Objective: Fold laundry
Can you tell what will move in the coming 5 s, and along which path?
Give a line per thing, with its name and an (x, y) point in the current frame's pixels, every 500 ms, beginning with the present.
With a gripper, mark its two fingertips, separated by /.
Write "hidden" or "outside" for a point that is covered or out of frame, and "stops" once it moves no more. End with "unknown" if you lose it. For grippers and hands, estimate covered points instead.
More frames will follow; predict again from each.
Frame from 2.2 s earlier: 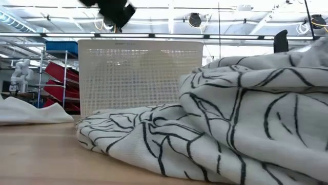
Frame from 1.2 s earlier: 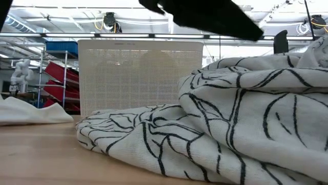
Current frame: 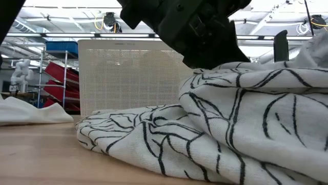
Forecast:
white cloth with black leaf pattern: (225, 121) (230, 108) (187, 81) (143, 59) (159, 60) (174, 62) (169, 90) (179, 109) (179, 121) stops
pale pink underwear with tag: hidden hidden hidden (284, 128) (287, 132) (290, 135) (292, 140) stops
robot's left gripper: (267, 81)/(267, 81) outside outside outside outside outside outside (101, 31)/(101, 31) (109, 49)/(108, 49) outside outside
robot's right gripper: outside outside outside outside outside outside outside (274, 56)/(274, 56) (279, 88)/(279, 88) (276, 88)/(276, 88) (272, 89)/(272, 89)

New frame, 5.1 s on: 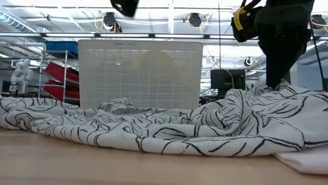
white cloth with black leaf pattern: (179, 123) (179, 123) (179, 123) (179, 124) (188, 82) (140, 80) (91, 93) (91, 107) (91, 106) (90, 107) (97, 108)
pale pink underwear with tag: (292, 140) (292, 140) (293, 140) (295, 141) (287, 134) (261, 139) (238, 145) stops
robot's left gripper: outside (253, 75)/(259, 74) (238, 126)/(242, 130) (243, 153)/(245, 156) (245, 30)/(245, 30) outside (71, 37)/(71, 37) (40, 78)/(37, 77) outside outside outside
robot's right gripper: (271, 89)/(271, 89) (265, 87)/(265, 87) (262, 86)/(262, 86) (261, 85)/(261, 85) (252, 80)/(252, 80) (199, 27)/(199, 27) (155, 69)/(155, 69) (137, 75)/(138, 76) (113, 44)/(123, 59) (106, 72)/(118, 79) (131, 132)/(142, 127)

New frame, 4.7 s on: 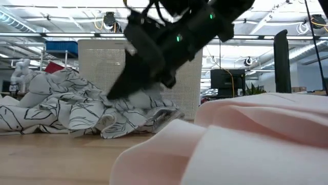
white cloth with black leaf pattern: (89, 108) (102, 109) (106, 109) (104, 109) (103, 110) (101, 110) (101, 110) (102, 112) stops
robot's left gripper: outside outside outside outside outside outside (105, 18)/(98, 17) (103, 18)/(95, 16) (118, 33)/(112, 33) (133, 28)/(128, 28) (138, 77)/(129, 83)
robot's right gripper: (108, 96)/(120, 98) (145, 144)/(157, 138) (152, 148)/(165, 143) (150, 147)/(162, 140) (146, 146)/(158, 138) (143, 145)/(155, 137) (140, 135)/(152, 129) (138, 82)/(153, 86) (181, 55)/(190, 59) (191, 28)/(200, 33) (192, 29)/(202, 34)

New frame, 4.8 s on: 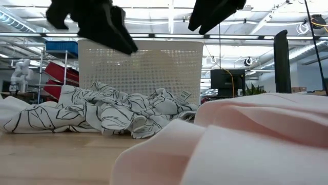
white cloth with black leaf pattern: (102, 112) (108, 113) (112, 113) (112, 111) (112, 75) (115, 19) (126, 13) (127, 39) hidden hidden hidden
robot's left gripper: (138, 45)/(132, 48) (140, 125)/(131, 134) (138, 139)/(129, 145) (134, 138)/(132, 139) (132, 49)/(130, 49) outside outside (139, 39)/(139, 39) (151, 67)/(152, 67) (151, 79)/(151, 79) (144, 32)/(146, 32)
robot's right gripper: (192, 29)/(201, 33) (194, 30)/(203, 35) (195, 31)/(204, 35) (224, 45)/(233, 43) (236, 43)/(244, 41) (228, 42)/(238, 39) (210, 42)/(221, 42) (218, 40)/(226, 42) (231, 36)/(235, 38) (234, 38)/(237, 38) (228, 41)/(232, 40)

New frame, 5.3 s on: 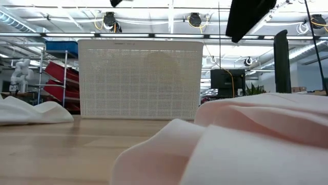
pale pink underwear with tag: (238, 145) (238, 145) (242, 134) (245, 123) (218, 110) (209, 117) (209, 117) (212, 117) (212, 98) (195, 75) (184, 85)
robot's left gripper: outside outside outside outside outside outside outside outside outside outside (114, 36)/(94, 22)
robot's right gripper: (230, 37)/(235, 42) outside/(234, 33) outside/(296, 129) (252, 126)/(251, 126) (195, 91)/(196, 90) (188, 75)/(193, 71) (226, 108)/(219, 107) (234, 141)/(226, 132) (234, 76)/(234, 76) outside outside

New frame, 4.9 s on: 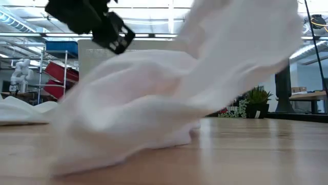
pale pink underwear with tag: (172, 85) (233, 87) (123, 6) (96, 29) (69, 51) (241, 105) (220, 116) (219, 119) stops
robot's left gripper: (114, 28)/(94, 13) (110, 8)/outside outside outside outside outside outside outside (89, 35)/(67, 19) outside (147, 20)/(110, 21)
robot's right gripper: outside outside outside outside outside outside (150, 40)/(152, 43) outside outside outside outside

